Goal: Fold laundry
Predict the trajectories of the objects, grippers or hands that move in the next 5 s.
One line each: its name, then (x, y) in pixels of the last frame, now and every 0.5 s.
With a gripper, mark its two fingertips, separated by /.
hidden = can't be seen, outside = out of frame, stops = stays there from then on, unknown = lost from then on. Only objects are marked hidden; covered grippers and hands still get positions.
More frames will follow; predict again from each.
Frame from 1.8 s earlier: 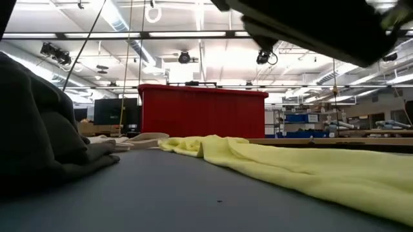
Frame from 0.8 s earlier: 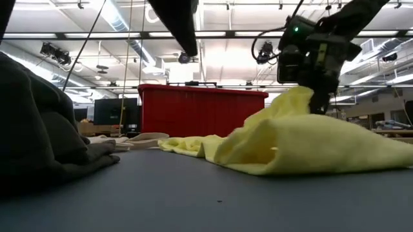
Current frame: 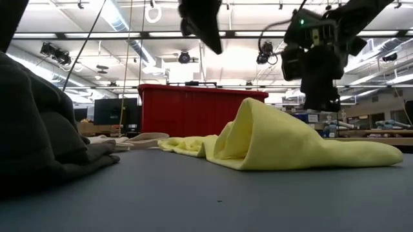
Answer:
yellow garment: (281, 142) (281, 142) (281, 142) (281, 142) (278, 144) (274, 147) (276, 149) (276, 150) (276, 151) (303, 93) (250, 128)
robot's left gripper: (218, 53)/(218, 53) (237, 102)/(250, 89) (228, 118)/(260, 99) (232, 130)/(247, 125) (235, 121)/(235, 121) (212, 125)/(220, 123) (256, 43)/(273, 8) (300, 112)/(339, 100) (264, 167)/(280, 173) (344, 4)/outside (182, 93)/(182, 93)
robot's right gripper: (303, 91)/(306, 107) (300, 93)/(301, 107) (306, 86)/(306, 101) (316, 86)/(315, 101) (315, 91)/(316, 105) (316, 120)/(318, 129) (361, 135)/(361, 141) outside/(405, 133) (399, 176)/(364, 165) outside (290, 90)/(290, 91)

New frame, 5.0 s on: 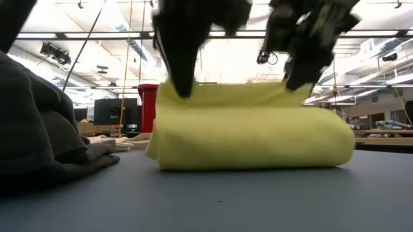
yellow garment: (250, 128) (239, 131) (228, 134) (216, 137) (208, 140) (208, 140) (208, 146) (236, 141) (260, 140) (266, 150) (267, 148)
robot's left gripper: (182, 93)/(182, 93) (172, 140)/(174, 141) (191, 93)/(199, 92) (187, 152)/(194, 150) (208, 95)/(213, 89) (188, 86)/(190, 77) (157, 128)/(151, 126) (154, 155)/(149, 154) (162, 92)/(157, 85) (176, 93)/(116, 75) (188, 165)/(128, 189)
robot's right gripper: (290, 90)/(290, 91) (258, 129)/(258, 134) (240, 85)/(244, 97) (246, 147)/(247, 149) (244, 78)/(243, 84) (272, 71)/(250, 83) (269, 152)/(253, 147) (290, 138)/(287, 145) (351, 100)/(340, 123) outside/(353, 106) outside/(352, 161)

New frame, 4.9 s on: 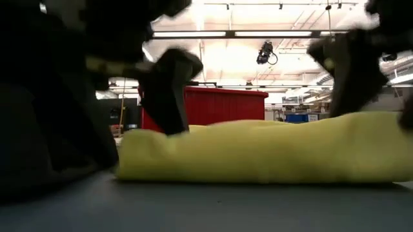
yellow garment: (268, 151) (263, 134) (258, 116) (255, 118) (247, 130) (244, 135) (242, 138) (280, 139) (352, 138) (403, 137) (396, 138)
robot's left gripper: (186, 146)/(114, 163) (182, 120)/(180, 120) (221, 82)/(221, 81) (234, 79)/(234, 79) (229, 108)/(230, 107) (219, 130)/(224, 127) (211, 109)/(219, 102) (202, 74)/(209, 67) (211, 54)/(218, 45) (165, 18)/(170, 6) (147, 18)/(152, 9)
robot's right gripper: (412, 127)/(339, 125) (361, 99)/(356, 102) (306, 90)/(306, 92) (292, 99)/(292, 100) (278, 119)/(279, 120) (268, 115)/(277, 120) (239, 116)/(243, 120) (263, 145)/(263, 145) (392, 154)/(392, 154) outside outside

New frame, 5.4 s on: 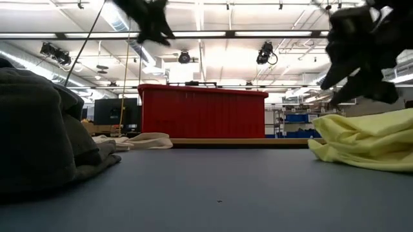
yellow garment: (378, 140) (396, 139) (400, 139) stops
white lace garment: hidden hidden hidden hidden hidden hidden hidden hidden hidden (187, 59) (164, 79)
red plastic bin: (203, 112) (203, 112) (203, 112) (203, 112) (200, 111) (196, 110) (192, 109) (192, 109) (192, 109) (192, 109) hidden
robot's left gripper: (170, 44)/(174, 38) (173, 84)/(178, 80) (182, 67)/(186, 63) (181, 95)/(185, 93) (174, 101)/(175, 97) (186, 88)/(189, 86) (184, 116)/(191, 114) (185, 122)/(186, 122) (198, 32)/(198, 32) outside outside
robot's right gripper: (323, 91)/(332, 105) outside (313, 45)/(321, 64) (300, 64)/(311, 79) (279, 64)/(287, 78) (268, 72)/(274, 81) (268, 90)/(274, 98) (263, 88)/(267, 98) (261, 77)/(264, 87) (254, 68)/(255, 79) (253, 63)/(254, 76)

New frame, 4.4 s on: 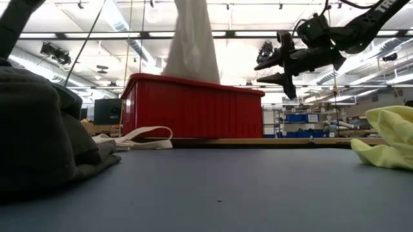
white lace garment: (192, 55) (168, 75) (145, 95) (129, 122) stops
red plastic bin: (192, 109) hidden hidden (192, 109) (192, 109) (192, 109) (209, 108) (221, 108) (224, 108) (223, 108) (214, 109)
robot's left gripper: outside outside outside outside (178, 44)/(183, 38) (199, 61)/(205, 58) (222, 89)/(228, 84) (214, 70)/(216, 64) (197, 34)/(195, 26) (187, 84)/(187, 81) (188, 89)/(188, 88)
robot's right gripper: (255, 69)/(257, 80) (254, 65)/(254, 77) (247, 64)/(250, 78) (249, 72)/(256, 87) (250, 77)/(256, 90) (257, 93)/(262, 101) (268, 97)/(273, 103) (266, 93)/(270, 100) (260, 87)/(263, 94) (260, 89)/(265, 96) (262, 91)/(266, 97)

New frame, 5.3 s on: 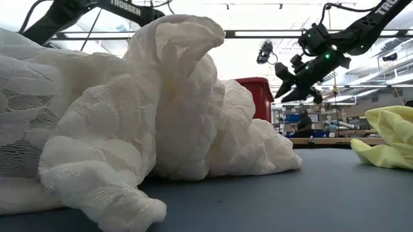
white lace garment: (129, 122) (129, 122) (129, 122) (129, 122) (129, 122) (140, 125) (153, 127) (282, 133) (294, 136) stops
robot's left gripper: (201, 80)/(201, 80) (196, 81)/(196, 81) (180, 95)/(181, 95) (166, 83)/(166, 83) (164, 83)/(164, 82) (169, 80)/(170, 75) (160, 82)/(163, 73) (186, 71)/(194, 61) (212, 83)/(223, 73) (207, 67)/(218, 55) (203, 65)/(214, 53)
robot's right gripper: (275, 98)/(281, 102) (271, 96)/(274, 100) (261, 99)/(262, 99) (257, 88)/(257, 88) (248, 92)/(249, 92) (226, 93)/(230, 99) (214, 137)/(221, 143) (276, 91)/(276, 91) (290, 83)/(293, 87) (291, 107)/(280, 112) (288, 154)/(286, 155)

